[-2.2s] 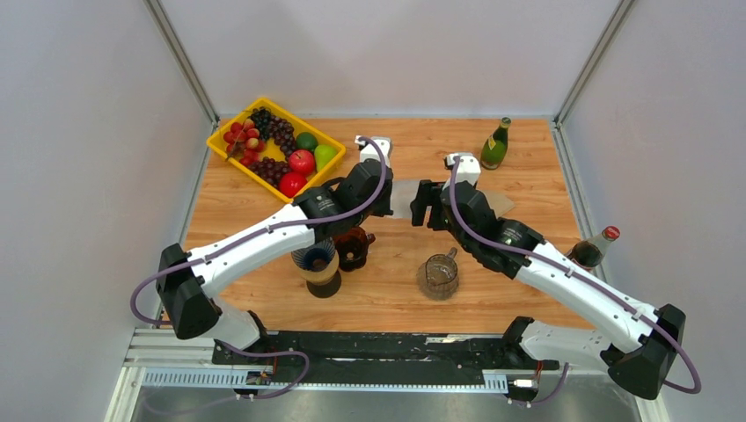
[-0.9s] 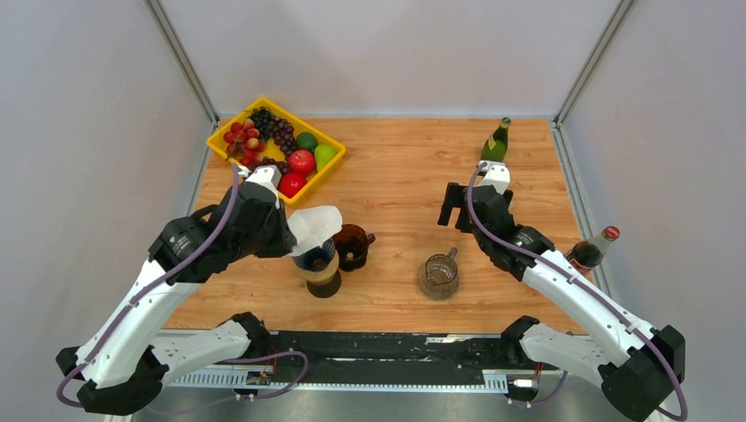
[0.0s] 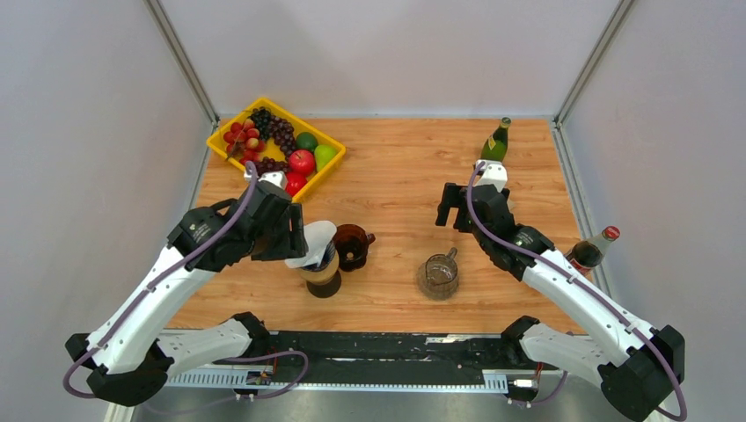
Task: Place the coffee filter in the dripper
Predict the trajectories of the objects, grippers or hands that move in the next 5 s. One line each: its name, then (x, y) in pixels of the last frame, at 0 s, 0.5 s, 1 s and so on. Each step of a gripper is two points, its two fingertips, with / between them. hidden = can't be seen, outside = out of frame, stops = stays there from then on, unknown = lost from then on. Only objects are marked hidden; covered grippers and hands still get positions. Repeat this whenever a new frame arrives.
robot's left gripper: (280, 250)/(307, 247) (293, 221)/(304, 221) (318, 248)/(320, 248) (320, 253)/(322, 253) (317, 248)/(324, 249) (314, 246)/(319, 247) (318, 253)/(322, 254) (311, 252)/(332, 256) (312, 252)/(323, 254) (307, 257)/(317, 259) (307, 257)/(316, 259)

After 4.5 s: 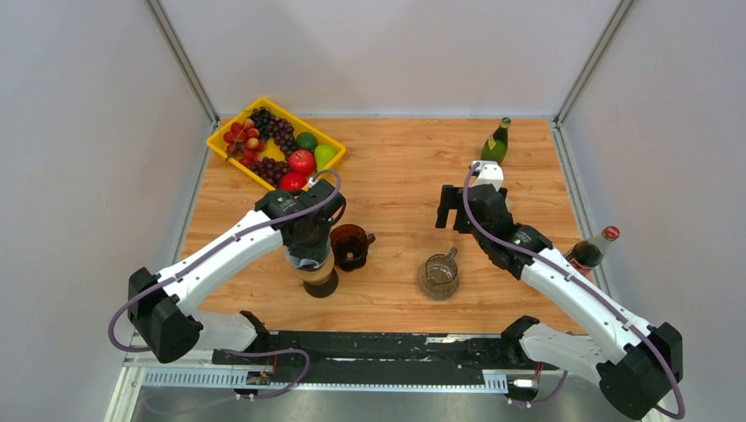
dark amber dripper: (352, 247) (352, 247) (352, 247) (352, 247) (352, 247) (352, 247) (352, 247) (351, 247) (350, 246) (356, 226) (371, 201)
robot's left gripper: (307, 257)/(317, 259) (307, 257)/(316, 259) (302, 250)/(314, 252) (302, 239)/(319, 242) (272, 209)/(311, 209) (261, 196)/(296, 184) (254, 225)/(285, 209) (267, 228)/(296, 212) stops
robot's right gripper: (440, 209)/(476, 211) (441, 209)/(476, 211) (441, 209)/(476, 211) (441, 210)/(476, 211) (440, 209)/(475, 210) (429, 215)/(463, 213) (372, 235)/(398, 226) (349, 235)/(363, 221) (352, 241)/(356, 236) (364, 221)/(364, 221) (383, 186)/(383, 186)

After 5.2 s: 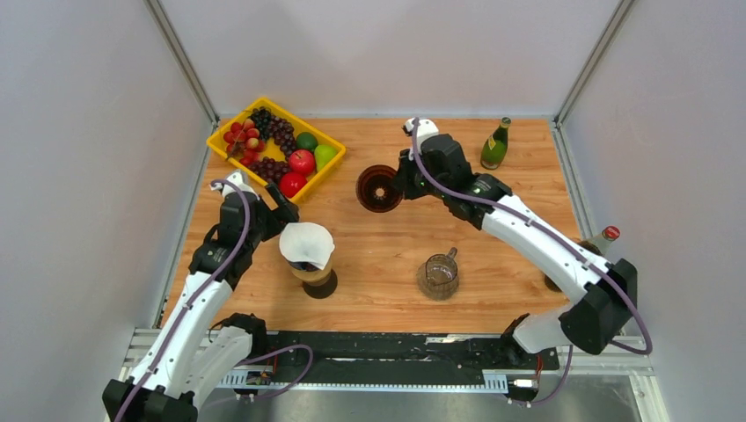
dark amber dripper: (380, 189) (411, 230) (432, 251) (440, 258) (441, 260) (442, 262) stops
robot's left gripper: (266, 222)/(294, 206) (253, 223)/(281, 204) (248, 224)/(277, 205) (250, 223)/(279, 205) (248, 220)/(277, 203) (246, 221)/(275, 203) (244, 220)/(274, 201) (243, 218)/(273, 200) (240, 219)/(270, 201) stops
robot's right gripper: (395, 180)/(395, 180) (429, 225)/(430, 225) (449, 243)/(450, 243) (454, 252)/(455, 252) (453, 254)/(453, 254) (455, 257)/(458, 257) (450, 254)/(470, 256) (455, 213)/(492, 218) (478, 189)/(509, 203) (482, 211)/(500, 220) (491, 212)/(494, 213)

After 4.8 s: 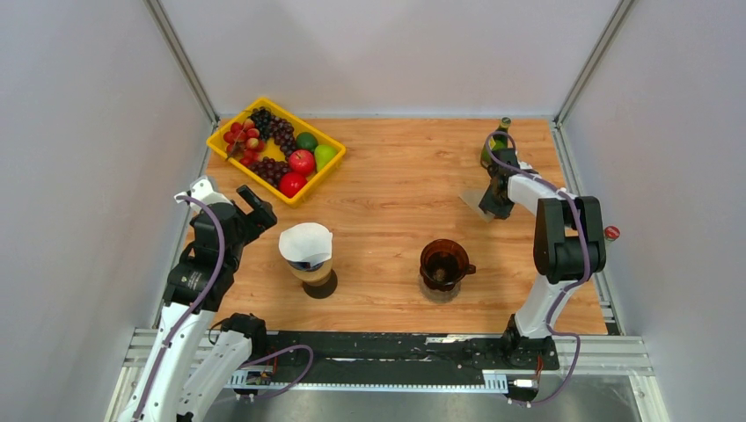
brown paper coffee filter: (481, 203) (476, 204) (476, 206) (476, 206) (478, 207) (479, 207) (479, 207) (472, 205) (470, 204) (469, 196) (460, 163)
robot's left gripper: (237, 223)/(267, 204) (236, 224)/(266, 204) (234, 224)/(265, 204) (233, 225)/(263, 205) (231, 227)/(262, 207) (230, 226)/(261, 206) (228, 226)/(259, 206) (228, 226)/(259, 206) (228, 226)/(259, 206) (226, 224)/(257, 203) (251, 203)/(280, 193)
robot's right gripper: (487, 211)/(496, 216) (493, 212)/(493, 212) (498, 191)/(498, 191) (476, 204)/(496, 208) (484, 203)/(487, 204) (482, 200)/(495, 203) (491, 204)/(508, 209) (481, 201)/(497, 205) (478, 199)/(485, 201) (481, 197)/(481, 197) (475, 152)/(475, 152)

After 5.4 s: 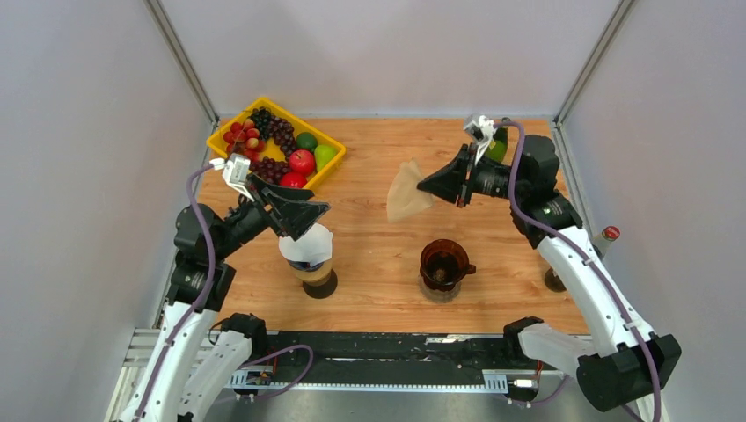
brown paper coffee filter: (409, 192) (394, 207) (388, 205) (387, 201) (385, 200) (383, 199) (381, 202) (379, 209) (378, 208) (365, 171) (364, 177)
robot's left gripper: (311, 190)/(328, 201) (352, 196)/(362, 208) (349, 206)/(359, 219) (351, 207)/(361, 220) (354, 206)/(364, 218) (359, 207)/(368, 218) (362, 210)/(366, 215) (365, 213)/(367, 218) (370, 216)/(370, 216) (357, 185)/(357, 185) (359, 189)/(359, 189)
robot's right gripper: (419, 182)/(419, 182) (398, 201)/(398, 201) (397, 192)/(397, 192) (396, 190)/(396, 190) (395, 189)/(395, 189) (391, 192)/(391, 192) (390, 196)/(390, 196) (387, 198)/(387, 198) (385, 199)/(385, 193) (389, 163)/(412, 149) (361, 171)/(390, 164)

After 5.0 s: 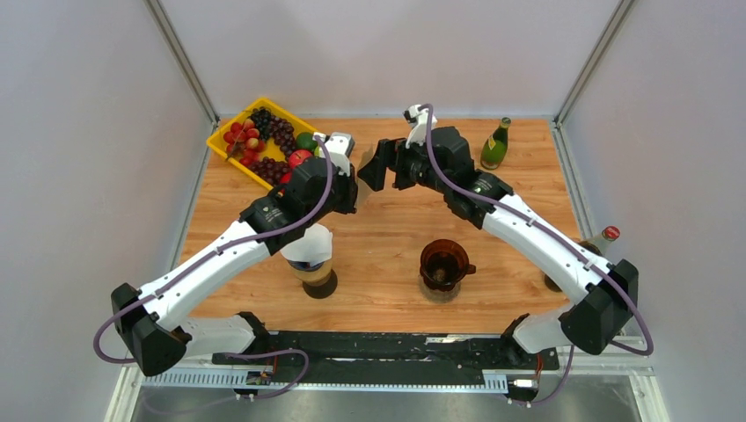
brown paper coffee filter: (364, 177) (361, 178) (360, 176) (364, 177) (362, 180) (358, 183) (387, 193) (418, 222) (438, 252) (445, 262) (448, 256)
robot's left gripper: (359, 189)/(359, 189) (357, 190)/(357, 190) (352, 186)/(352, 186) (356, 187)/(356, 187) (348, 184)/(348, 184) (336, 181)/(336, 181) (343, 188)/(376, 193) (353, 189)/(382, 200) (362, 196)/(389, 208) (365, 200)/(392, 213) (369, 206)/(395, 219)
robot's right gripper: (361, 171)/(390, 164) (353, 174)/(383, 169) (364, 176)/(394, 173) (368, 179)/(392, 177) (376, 178)/(379, 178) (377, 179)/(377, 179) (390, 189)/(390, 189) (427, 210)/(427, 210) (450, 257)/(450, 257) (451, 254)/(451, 254) (450, 251)/(459, 250)

